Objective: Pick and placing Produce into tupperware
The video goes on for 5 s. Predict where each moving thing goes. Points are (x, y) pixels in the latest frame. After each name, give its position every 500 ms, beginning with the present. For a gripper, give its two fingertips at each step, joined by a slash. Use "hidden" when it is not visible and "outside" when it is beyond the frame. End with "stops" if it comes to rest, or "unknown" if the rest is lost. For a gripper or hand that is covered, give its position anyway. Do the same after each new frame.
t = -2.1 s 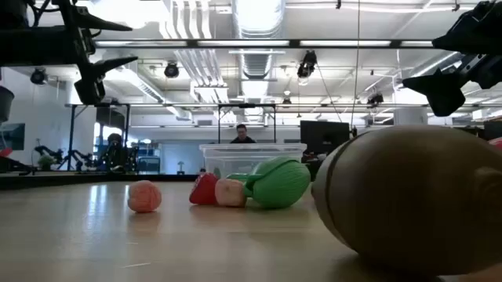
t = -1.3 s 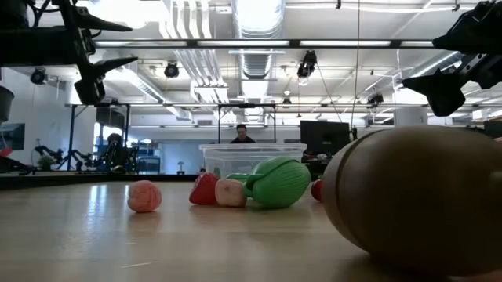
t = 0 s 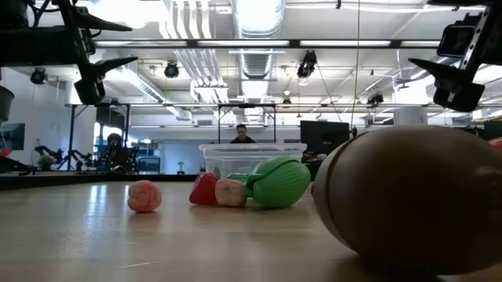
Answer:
right gripper: (408, 59)/(426, 2) (395, 31)/(420, 0) (414, 34)/(449, 12) (433, 37)/(478, 25) (452, 76)/(493, 69) (471, 139)/(499, 133) (479, 181)/(500, 178) (472, 193)/(500, 193) (464, 205)/(500, 207) (466, 209)/(499, 211) (467, 210)/(496, 211)

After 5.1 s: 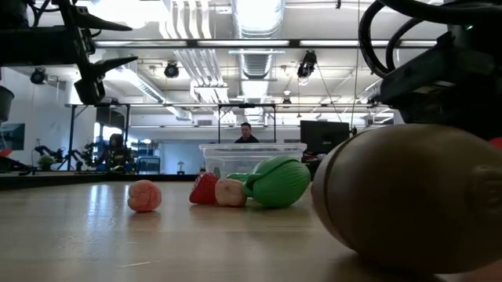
small orange toy produce piece: hidden hidden (318, 104) (275, 115) (282, 127) hidden hidden hidden hidden hidden hidden
right gripper: (467, 210)/(496, 211) (384, 147)/(411, 148) (305, 110)/(326, 113) (266, 119)/(280, 123) (273, 127)/(289, 131) (296, 115)/(317, 119) (408, 101)/(420, 99) (500, 106)/(500, 102) (494, 176)/(500, 176) (478, 195)/(500, 200) (480, 200)/(500, 205)

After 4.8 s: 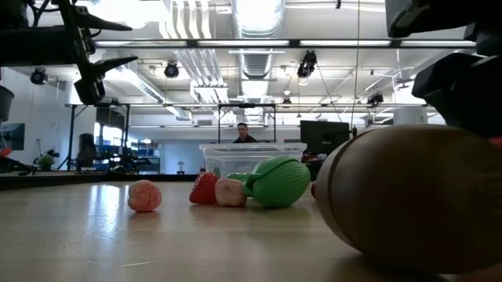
round red toy fruit: (499, 172) (499, 172) (388, 80) (328, 97) (279, 142) hidden hidden hidden hidden hidden hidden
right gripper: (478, 200)/(500, 205) (482, 200)/(500, 205) (385, 101)/(382, 98) (324, 111)/(329, 108) (272, 149)/(293, 149) (273, 119)/(291, 121) (336, 119)/(349, 122) (369, 131)/(382, 141) (363, 134)/(381, 144) (356, 137)/(381, 146) (348, 147)/(372, 155)

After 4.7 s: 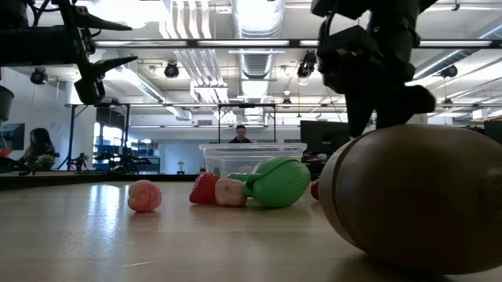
small red toy strawberry piece: hidden hidden hidden hidden hidden hidden (326, 170) (311, 152) (286, 123) hidden hidden
right gripper: (354, 138)/(380, 147) (345, 153)/(367, 161) (335, 168)/(354, 174) (328, 181)/(343, 186) (331, 188)/(343, 192) (333, 195)/(344, 198) (324, 181)/(334, 184) (305, 157)/(315, 159) (280, 128)/(290, 129) (271, 122)/(287, 123) (294, 115)/(309, 115)

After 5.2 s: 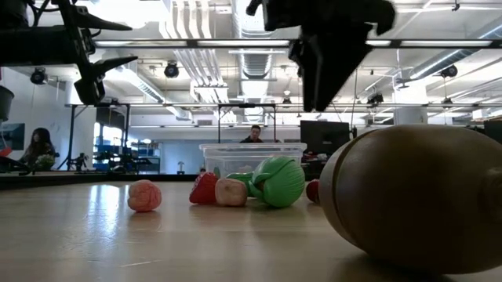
right gripper: (307, 111)/(320, 111) (343, 125)/(355, 128) (345, 149)/(367, 155) (334, 164)/(355, 171) (325, 183)/(340, 188) (333, 161)/(341, 166) (342, 156)/(351, 161) (351, 169)/(364, 174) (357, 179)/(372, 185) (357, 183)/(372, 187) (352, 193)/(366, 197)

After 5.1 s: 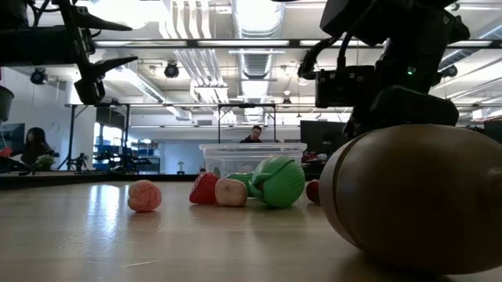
small dark toy produce piece: hidden hidden (325, 132) (277, 111) hidden hidden hidden hidden hidden hidden hidden
right gripper: (351, 196)/(364, 200) (355, 196)/(363, 200) (317, 136)/(325, 140) (270, 114)/(277, 118) (281, 115)/(291, 121) (312, 116)/(320, 116) (335, 128)/(352, 122) (326, 161)/(337, 166) (323, 173)/(337, 180) (320, 185)/(337, 194) (318, 195)/(340, 204)

